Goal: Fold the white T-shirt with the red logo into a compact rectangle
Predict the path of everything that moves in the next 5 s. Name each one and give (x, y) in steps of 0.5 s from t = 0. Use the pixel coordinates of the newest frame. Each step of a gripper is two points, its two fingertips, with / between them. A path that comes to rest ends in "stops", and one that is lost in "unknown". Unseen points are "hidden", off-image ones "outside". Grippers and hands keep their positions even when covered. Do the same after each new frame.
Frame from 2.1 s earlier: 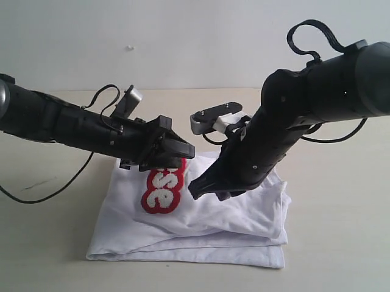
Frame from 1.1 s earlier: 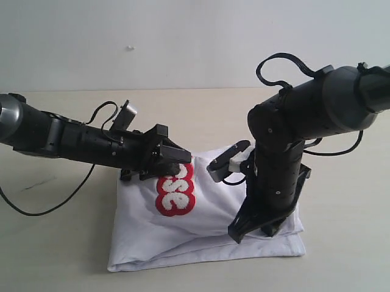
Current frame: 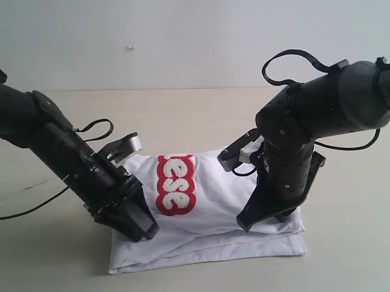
white T-shirt with red logo: (204, 208) (198, 208) (190, 205) stops
robot's left gripper: (144, 239)/(158, 236) (121, 249)/(136, 249) (112, 184)/(120, 183) (68, 136)/(69, 136) (9, 126)/(9, 126) outside outside outside outside outside outside
robot's right gripper: (279, 214)/(279, 214) (277, 217)/(277, 217) (274, 156)/(274, 155) (286, 97)/(286, 97) (320, 104)/(320, 104) (353, 102)/(353, 102) (361, 94)/(362, 94) stops

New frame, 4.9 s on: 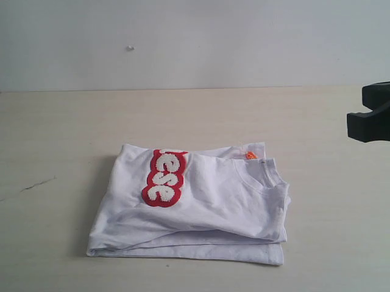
robot's right gripper: (361, 94)/(362, 94) (361, 94)/(362, 94) (361, 94)/(362, 94) (361, 94)/(362, 94) (361, 94)/(362, 94) (361, 94)/(362, 94) (361, 94)/(362, 94) (361, 94)/(362, 94) outside outside outside

